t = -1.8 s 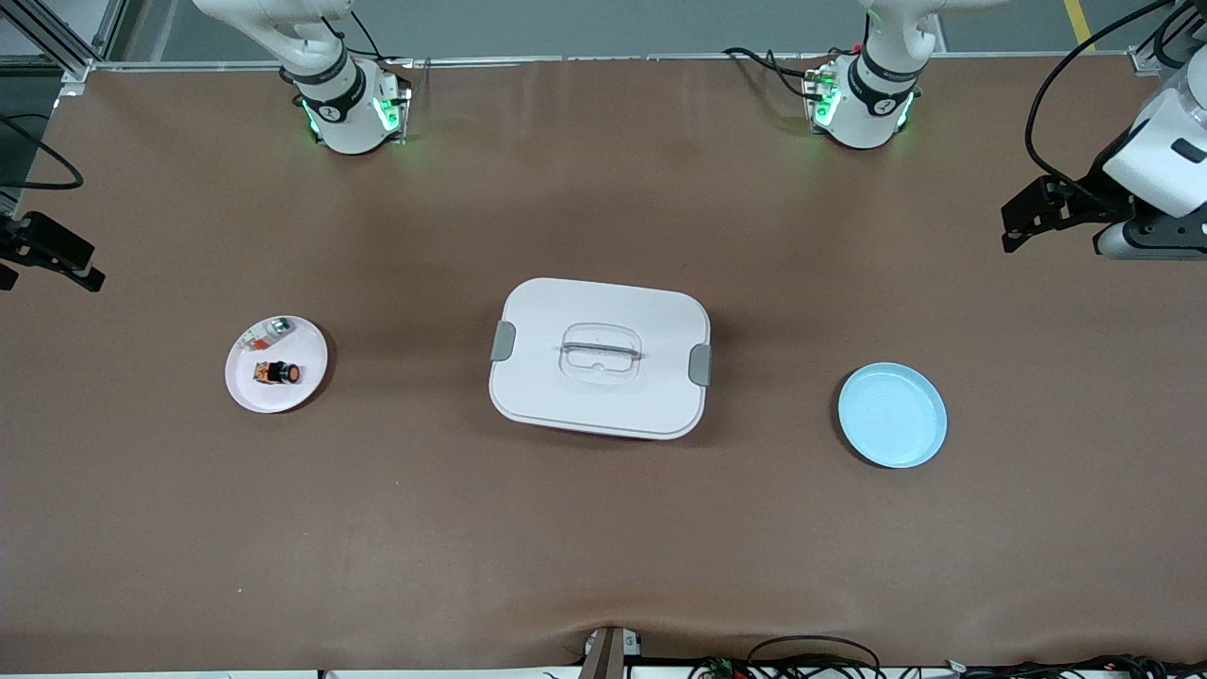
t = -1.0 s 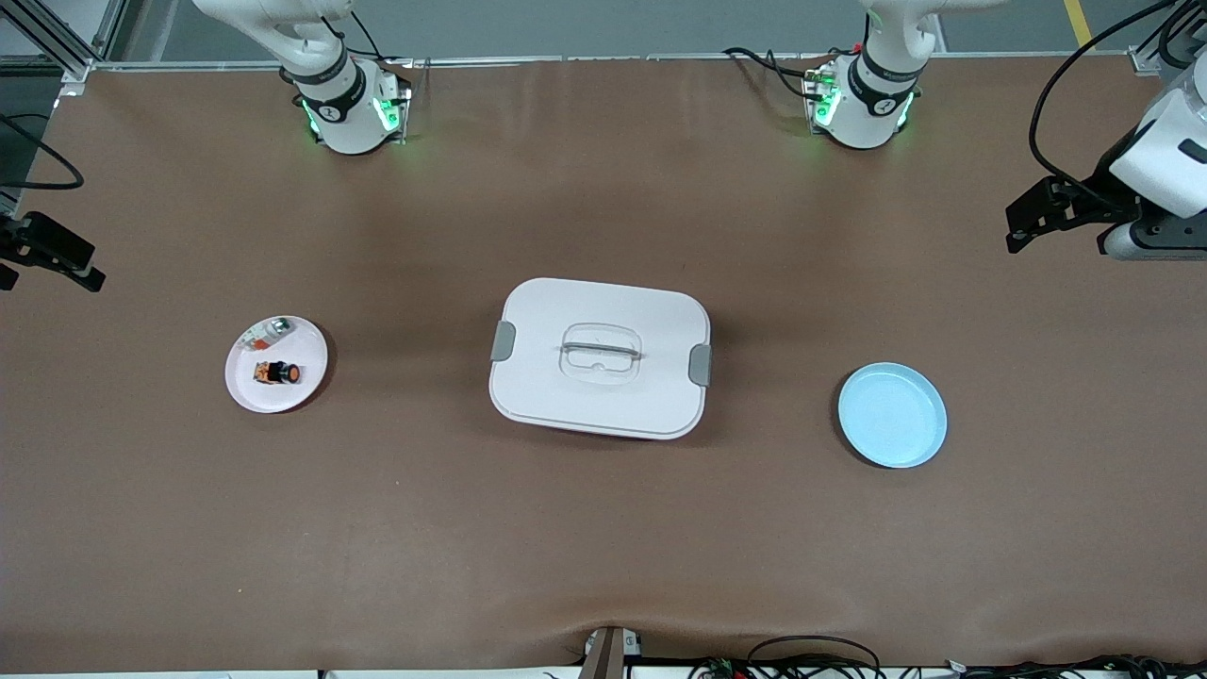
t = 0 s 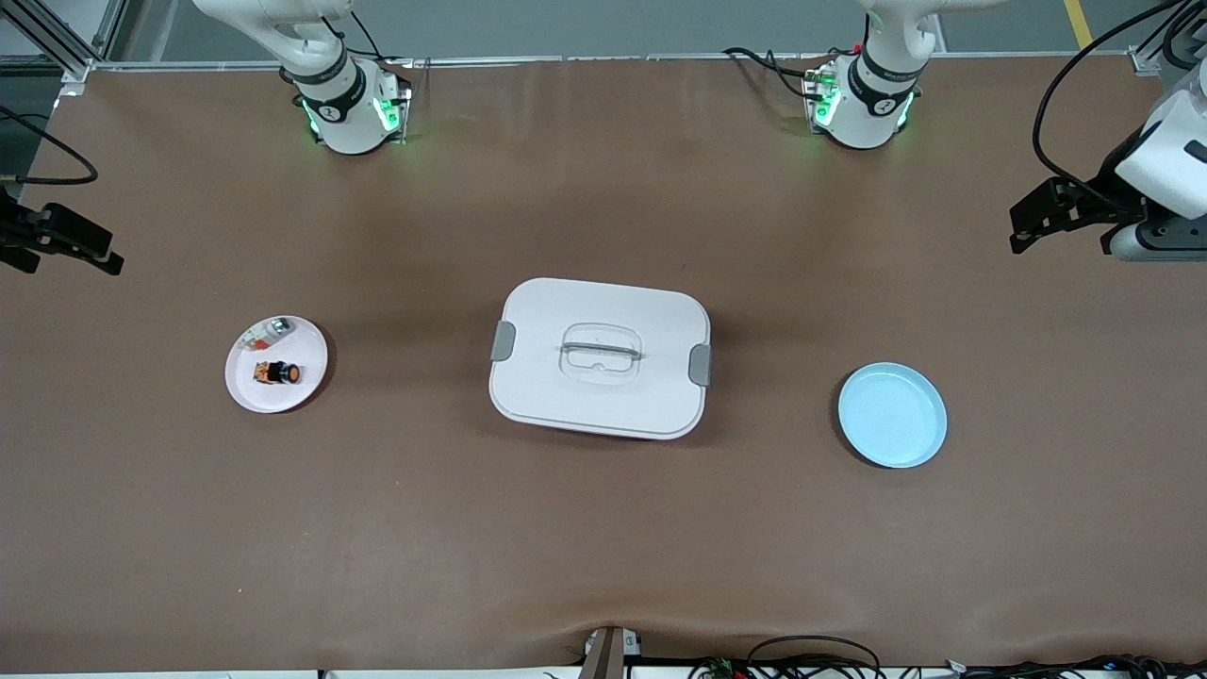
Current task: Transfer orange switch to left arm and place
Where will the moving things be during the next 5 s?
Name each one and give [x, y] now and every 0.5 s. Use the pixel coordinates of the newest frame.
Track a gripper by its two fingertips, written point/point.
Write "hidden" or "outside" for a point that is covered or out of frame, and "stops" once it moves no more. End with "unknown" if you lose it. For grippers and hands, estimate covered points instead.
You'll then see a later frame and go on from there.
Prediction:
orange and black switch: [277, 373] [277, 373] [277, 373] [277, 373] [277, 373] [277, 373] [277, 373] [277, 372] [275, 362] [273, 351] [281, 338]
robot's right gripper: [40, 265]/[117, 267] [97, 293]/[165, 296] [158, 337]/[217, 333] [190, 348]/[243, 339] [215, 358]/[266, 354] [228, 372]/[276, 370] [238, 375]/[285, 377] [247, 374]/[294, 377] [257, 374]/[291, 376] [261, 367]/[296, 368] [246, 338]/[285, 339]

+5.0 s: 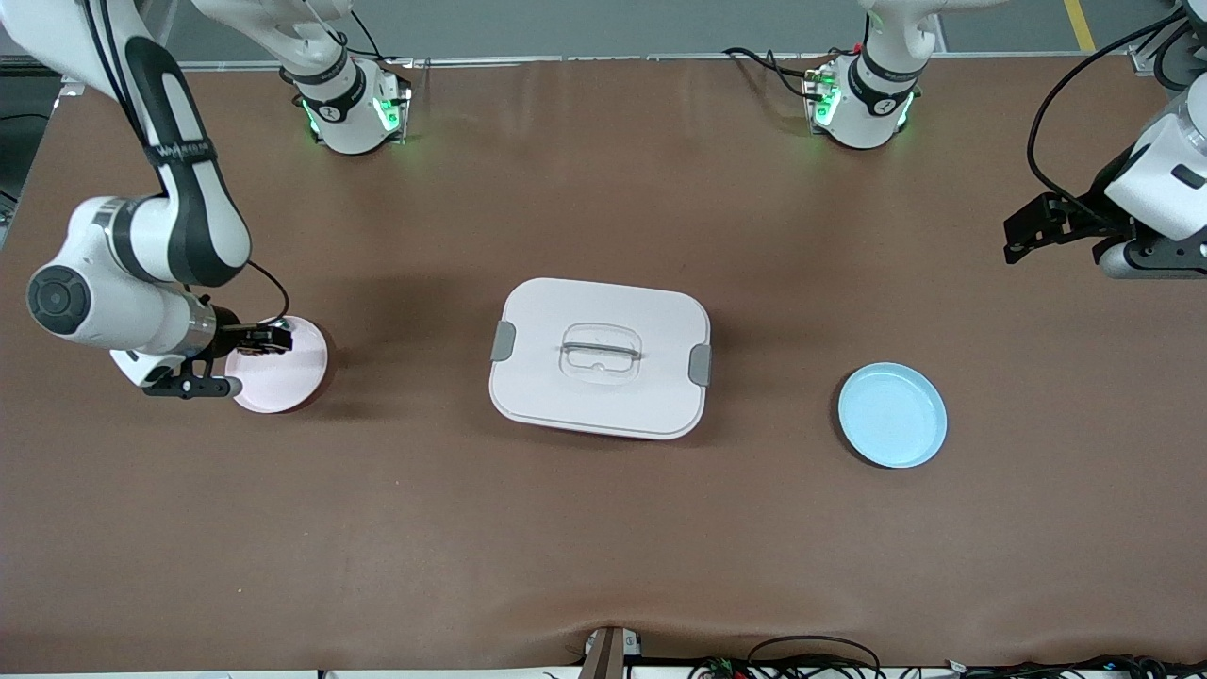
orange and black switch: [272, 341] [391, 296] [510, 250] [611, 226] [671, 223] [706, 210] [724, 208] stops
robot's left gripper: [1010, 257]/[1091, 258] [995, 260]/[1072, 264] [956, 261]/[1024, 271] [886, 253]/[938, 271] [841, 238]/[880, 264] [802, 207]/[840, 237] [763, 197]/[800, 223] [734, 200]/[767, 222] [725, 205]/[754, 224] [717, 208]/[743, 224] [714, 214]/[730, 223]
robot's right gripper: [247, 342]/[285, 343] [291, 282]/[337, 294] [460, 206]/[499, 233] [598, 204]/[627, 239] [667, 198]/[690, 238] [720, 197]/[737, 240] [730, 200]/[746, 242] stops

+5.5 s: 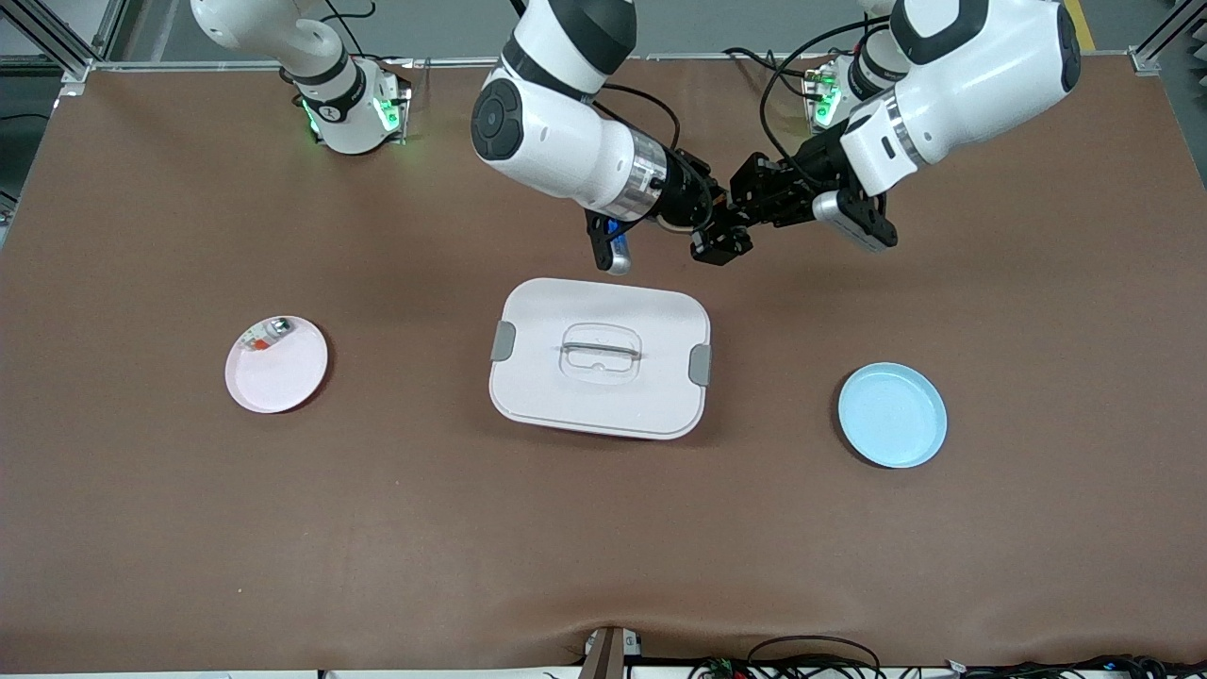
orange and black switch: [732, 213] [747, 251] [792, 293] [837, 335] [873, 371] [895, 394] [915, 407] [911, 409] [901, 408] stops
robot's left gripper: [714, 216]/[729, 225] [729, 236]/[745, 245] [784, 275]/[802, 285] [839, 322]/[856, 335] [873, 355]/[887, 371] [901, 388]/[910, 407] [927, 403]/[931, 422] [911, 404]/[914, 422] [904, 406]/[905, 424] [895, 406]/[894, 423] [901, 395]/[901, 438]
robot's right gripper: [732, 204]/[747, 247] [730, 193]/[751, 250] [717, 190]/[742, 243] [634, 169]/[676, 208] [488, 173]/[538, 192] [314, 205]/[373, 208] [175, 235]/[238, 233] [101, 236]/[172, 236] [50, 253]/[126, 256] stops

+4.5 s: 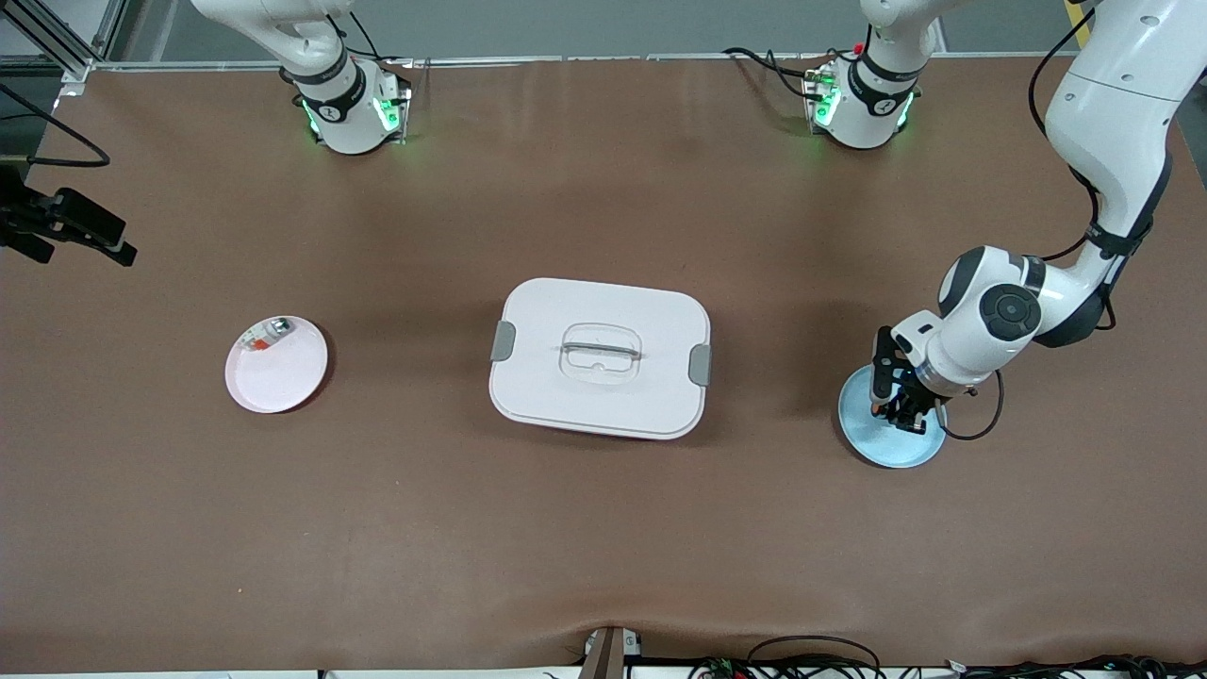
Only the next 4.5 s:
robot's left gripper: [895, 407]/[895, 424] [900, 396]/[899, 436] [901, 392]/[922, 441] [901, 400]/[945, 443] [911, 425]/[971, 449] [912, 426]/[977, 431] [925, 390]/[997, 392] [990, 341]/[1068, 333] [1002, 246]/[1081, 239] [1004, 220]/[1086, 216]

